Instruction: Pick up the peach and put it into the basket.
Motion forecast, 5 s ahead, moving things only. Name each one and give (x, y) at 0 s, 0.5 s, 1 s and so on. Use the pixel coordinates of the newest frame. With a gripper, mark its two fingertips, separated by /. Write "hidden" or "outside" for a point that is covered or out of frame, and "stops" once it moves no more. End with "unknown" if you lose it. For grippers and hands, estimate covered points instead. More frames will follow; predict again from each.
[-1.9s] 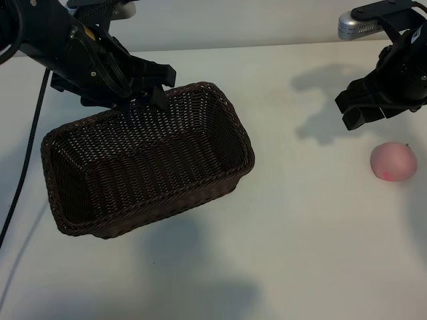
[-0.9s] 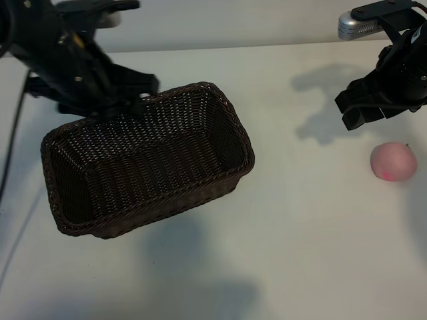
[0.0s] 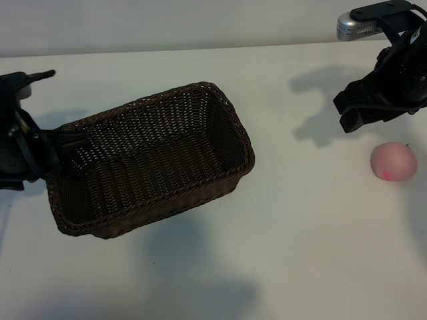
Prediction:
dark brown wicker basket: (147, 160) (147, 160) (147, 160) (147, 160) (147, 164) (148, 165) (163, 162) (184, 158) (193, 130) (200, 106) (230, 116)
robot's left gripper: (26, 182)/(64, 171) (45, 178)/(80, 166) (54, 195)/(87, 183) (62, 206)/(93, 194) (67, 207)/(91, 197) (69, 207)/(91, 197) (82, 190)/(99, 181) (102, 176)/(118, 167) (114, 147)/(128, 137) (123, 116)/(137, 107) (155, 127)/(169, 118)

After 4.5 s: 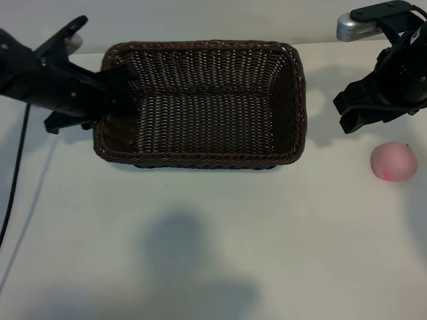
dark brown wicker basket: (201, 105) (230, 116) (230, 118) (231, 122) (233, 127) stops
robot's left gripper: (124, 116)/(138, 107) (156, 127)/(169, 118) (157, 134)/(171, 125) (158, 135)/(171, 126) (152, 131)/(179, 114) (110, 110)/(144, 99) outside/(27, 85) outside outside outside outside

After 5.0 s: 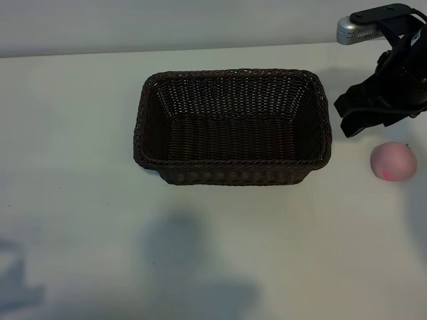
pink peach: (394, 161) (394, 161) (394, 161) (394, 161) (394, 161) (395, 158) (400, 122) (357, 100) (324, 97) (299, 114) (274, 131)
robot's right gripper: (337, 138)/(369, 128) (337, 135)/(369, 125) (367, 130)/(403, 120) (374, 151)/(408, 146) (365, 163)/(394, 158) (378, 168)/(381, 167) (392, 113)/(394, 113) (386, 79)/(389, 78) (276, 98)/(278, 97) (258, 128)/(260, 127) (246, 138)/(268, 128)

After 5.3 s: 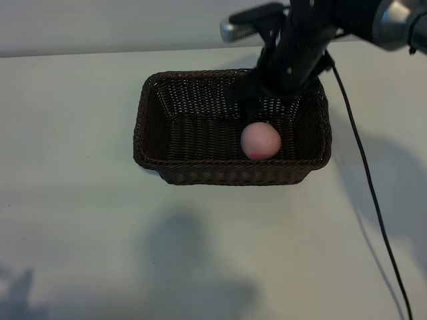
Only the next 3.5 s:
robot's right gripper: (232, 128)/(267, 114) (300, 48)/(333, 36) outside outside outside outside outside outside

